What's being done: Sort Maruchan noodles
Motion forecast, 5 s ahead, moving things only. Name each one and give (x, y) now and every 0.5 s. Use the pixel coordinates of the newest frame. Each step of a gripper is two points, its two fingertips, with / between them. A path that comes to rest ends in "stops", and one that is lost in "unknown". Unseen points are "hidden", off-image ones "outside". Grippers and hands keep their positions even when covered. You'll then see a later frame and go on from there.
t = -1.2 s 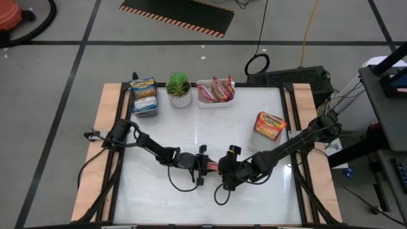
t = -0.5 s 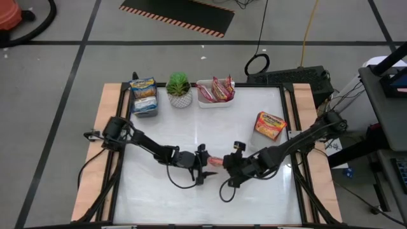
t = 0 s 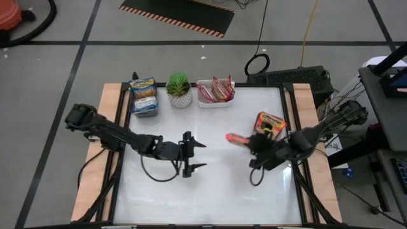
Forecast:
orange Maruchan noodle packet: (238, 140) (249, 136) (261, 131) (265, 133) stops
robot's left gripper: (206, 147)/(207, 164) (201, 144)/(202, 161) (199, 142)/(201, 159) (199, 142)/(201, 159) (200, 143)/(201, 161) (177, 134)/(177, 143) (166, 139)/(166, 140) (167, 138)/(167, 139) (165, 140)/(165, 140) (162, 137)/(162, 137) (160, 137)/(160, 137)
robot's right gripper: (243, 143)/(244, 140) (258, 131)/(260, 128) (270, 127)/(272, 124) (269, 129)/(272, 125) (266, 126)/(271, 121) (245, 141)/(246, 137) (247, 154)/(247, 154) (252, 153)/(252, 153) (255, 152)/(255, 152) (258, 149)/(258, 149) (258, 149)/(258, 149)

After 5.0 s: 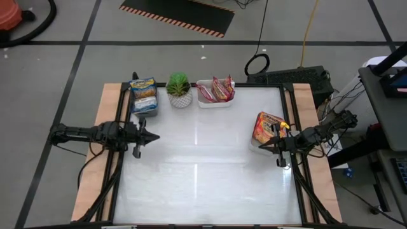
robot's left gripper: (160, 137)/(160, 137) (160, 135)/(160, 135) (160, 134)/(160, 134) (160, 130)/(160, 130) stops
robot's right gripper: (258, 149)/(258, 149) (257, 151)/(257, 151) (256, 145)/(256, 145) (254, 138)/(254, 138) stops

